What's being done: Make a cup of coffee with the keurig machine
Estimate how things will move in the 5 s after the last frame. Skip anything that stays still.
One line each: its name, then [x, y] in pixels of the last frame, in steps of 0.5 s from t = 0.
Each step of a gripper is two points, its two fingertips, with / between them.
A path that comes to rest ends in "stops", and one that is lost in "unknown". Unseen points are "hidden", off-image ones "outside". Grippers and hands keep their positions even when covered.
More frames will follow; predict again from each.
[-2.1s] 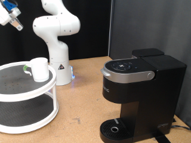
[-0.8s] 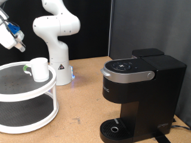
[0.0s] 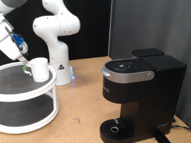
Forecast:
white mug with green tape on handle: [39, 70] [39, 70] [39, 70] [39, 70] [39, 68] [40, 60] [42, 53] [42, 46] [51, 51] [57, 56] [62, 62]
white robot gripper: [26, 63]/[27, 55] [27, 67]/[27, 59] [28, 72]/[29, 64] [30, 73]/[30, 69] [31, 69]/[31, 66] [31, 61]/[32, 59] [32, 54]/[32, 51] [33, 48]/[33, 45] [41, 53]/[42, 50] [47, 58]/[48, 56] [52, 64]/[53, 61]

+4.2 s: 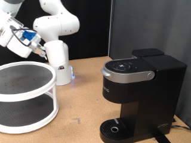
white mug with green tape on handle: [54, 53] [59, 59] [64, 65] [69, 70] [76, 82] [82, 93] [89, 102] [94, 106] [100, 109] [106, 111] [112, 113]
white robot gripper: [44, 55]/[45, 52] [49, 60]/[50, 58] [54, 66]/[55, 63] [59, 71]/[60, 68] [66, 82]/[67, 79] [73, 93]/[74, 90] [79, 101]/[81, 98] [85, 106]/[86, 102] [91, 108]/[93, 105] [97, 111]/[98, 108] [102, 113]/[104, 110]

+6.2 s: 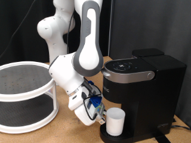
white robot gripper: [104, 123]/[106, 113] [96, 119]/[99, 107] [89, 115]/[92, 101] [86, 107]/[90, 92] [88, 95]/[90, 80] [89, 79]/[90, 66] [90, 64]/[90, 51] [92, 56]/[93, 45] [95, 51]/[96, 41] [97, 45]/[99, 37] [111, 45]/[111, 40]

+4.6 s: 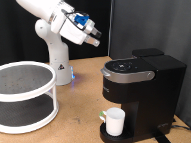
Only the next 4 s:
white robot gripper: [98, 44]/[100, 36] [114, 46]/[114, 41] [124, 45]/[121, 42] [126, 41]/[116, 36] [130, 44]/[117, 36] [132, 53]/[118, 45] [131, 60]/[120, 54] [126, 64]/[121, 61] [123, 66]/[121, 65]

